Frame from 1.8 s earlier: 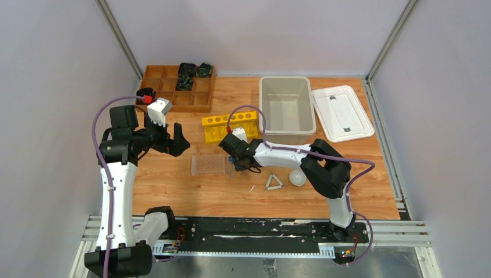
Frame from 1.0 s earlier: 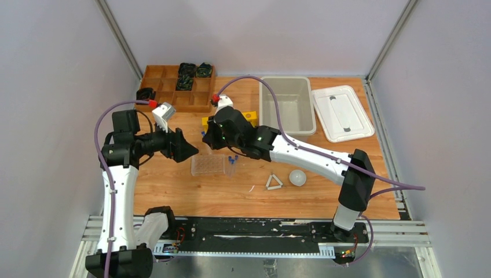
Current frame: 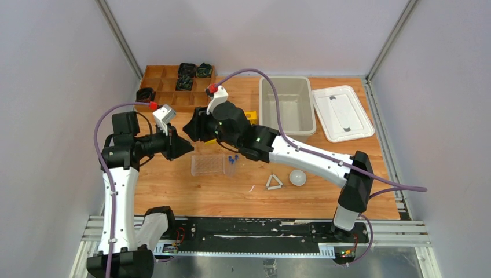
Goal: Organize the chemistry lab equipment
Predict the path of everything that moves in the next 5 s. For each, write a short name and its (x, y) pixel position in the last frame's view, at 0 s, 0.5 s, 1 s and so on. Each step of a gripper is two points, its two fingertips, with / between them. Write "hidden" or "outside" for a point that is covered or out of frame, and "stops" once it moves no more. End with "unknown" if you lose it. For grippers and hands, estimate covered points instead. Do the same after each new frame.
robot's left gripper: (192, 145)/(194, 146) (192, 146)/(193, 147) (182, 141)/(198, 153) (163, 138)/(183, 142) (161, 136)/(181, 139) (161, 139)/(181, 141) stops
robot's right gripper: (184, 128)/(193, 126) (184, 136)/(192, 133) (192, 130)/(193, 130) (203, 139)/(204, 138) (196, 147)/(197, 146) (194, 147)/(195, 147) (194, 148)/(195, 147) (195, 150)/(196, 149) (196, 153)/(197, 152) (199, 153)/(206, 147) (231, 162)/(234, 160)

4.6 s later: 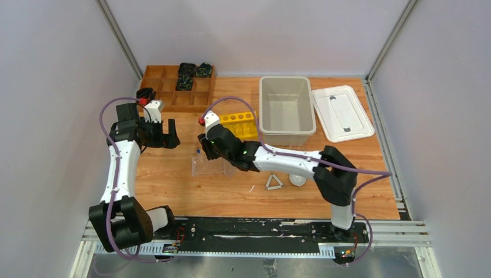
blue-capped test tube: hidden hidden (235, 165) (235, 165) (235, 165) (230, 159) (223, 151) (214, 143) (190, 137) (190, 136) hidden
robot's left gripper: (159, 140)/(179, 141) (159, 140)/(179, 142) (159, 140)/(179, 142) (159, 140)/(179, 142) (159, 140)/(179, 142) (158, 140)/(179, 142) (162, 141)/(182, 144) (176, 140)/(191, 148) (186, 140)/(193, 145) (189, 141)/(190, 143) (187, 142)/(189, 144)
robot's right gripper: (203, 148)/(210, 144) (234, 163)/(237, 162) (238, 164)/(243, 162) (235, 160)/(240, 159) (234, 160)/(239, 159) (236, 161)/(239, 160) (240, 159)/(240, 159) (205, 135)/(205, 135) (185, 130)/(185, 130) (182, 130)/(187, 129) (179, 132)/(186, 129)

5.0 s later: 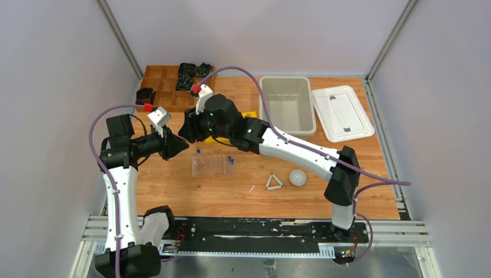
robot's left gripper: (187, 142)/(189, 144) (187, 143)/(189, 145) (186, 143)/(189, 145) (170, 136)/(188, 143) (160, 137)/(180, 139) stops
robot's right gripper: (179, 133)/(186, 130) (181, 136)/(187, 132) (183, 133)/(183, 132) (206, 143)/(207, 143) (194, 159)/(194, 158) (193, 161)/(193, 160) (195, 160)/(195, 159) (198, 161)/(198, 160) (199, 166)/(203, 162) (211, 149)/(216, 146) (236, 162)/(241, 160)

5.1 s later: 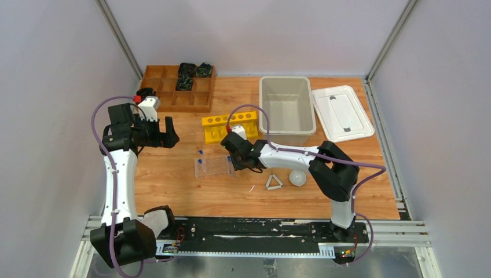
blue-capped test tube: (233, 168) (236, 164) (239, 160) (240, 156) (198, 142) (191, 136) hidden hidden hidden hidden hidden
robot's left gripper: (158, 136)/(179, 138) (158, 136)/(179, 138) (158, 135)/(179, 138) (166, 133)/(185, 138) (183, 136)/(194, 143) (190, 140)/(194, 142) (188, 140)/(190, 141) (188, 140)/(190, 141) (180, 135)/(195, 145) (169, 135)/(188, 141) (166, 135)/(186, 141)
robot's right gripper: (237, 165)/(242, 163) (232, 163)/(237, 162) (234, 164)/(238, 163) (236, 147)/(236, 147) (195, 135)/(195, 135) (186, 130)/(186, 130) (180, 127)/(188, 125) (181, 129)/(188, 127) (190, 132)/(191, 131) (213, 146)/(214, 145) (210, 145)/(210, 145)

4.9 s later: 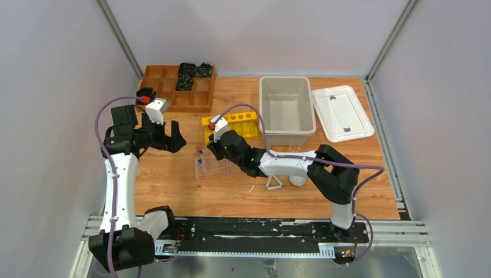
blue-capped test tube: (231, 167) (231, 167) (231, 167) (231, 167) (231, 167) (231, 167) (231, 166) (232, 158) (215, 132) (193, 133) (193, 131)
robot's left gripper: (167, 135)/(186, 141) (166, 136)/(186, 141) (166, 135)/(186, 141) (166, 135)/(186, 141) (166, 135)/(186, 141) (165, 134)/(185, 140) (165, 134)/(185, 140) (166, 133)/(185, 140) (175, 133)/(192, 141) (186, 135)/(194, 141) (189, 138)/(191, 139)
robot's right gripper: (209, 145)/(210, 144) (213, 147)/(213, 147) (212, 152)/(212, 152) (211, 156)/(216, 152) (219, 143)/(225, 141) (231, 163)/(238, 161) (228, 163)/(234, 161) (237, 156)/(237, 156) (209, 125)/(209, 125) (187, 126)/(187, 126) (181, 125)/(186, 124)

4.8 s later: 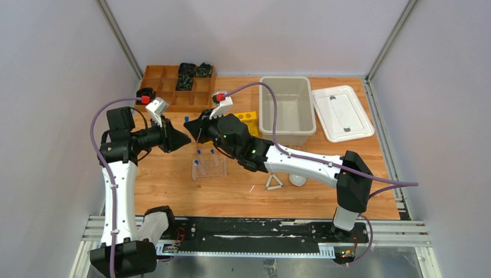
blue-capped test tube: (193, 131) hidden hidden hidden hidden hidden hidden hidden (211, 167) stops
robot's left gripper: (189, 138)/(191, 139) (187, 139)/(189, 140) (184, 137)/(191, 143) (170, 133)/(189, 139) (166, 133)/(186, 139) (166, 133)/(186, 139) (166, 133)/(186, 139) stops
robot's right gripper: (185, 124)/(186, 124) (182, 122)/(188, 121) (185, 125)/(185, 125) (213, 146)/(214, 146) (205, 157)/(205, 157) (205, 159)/(206, 159) (207, 160)/(207, 160) (207, 163)/(210, 161) (220, 157)/(229, 150) (265, 151)/(272, 148) (263, 151)/(268, 149)

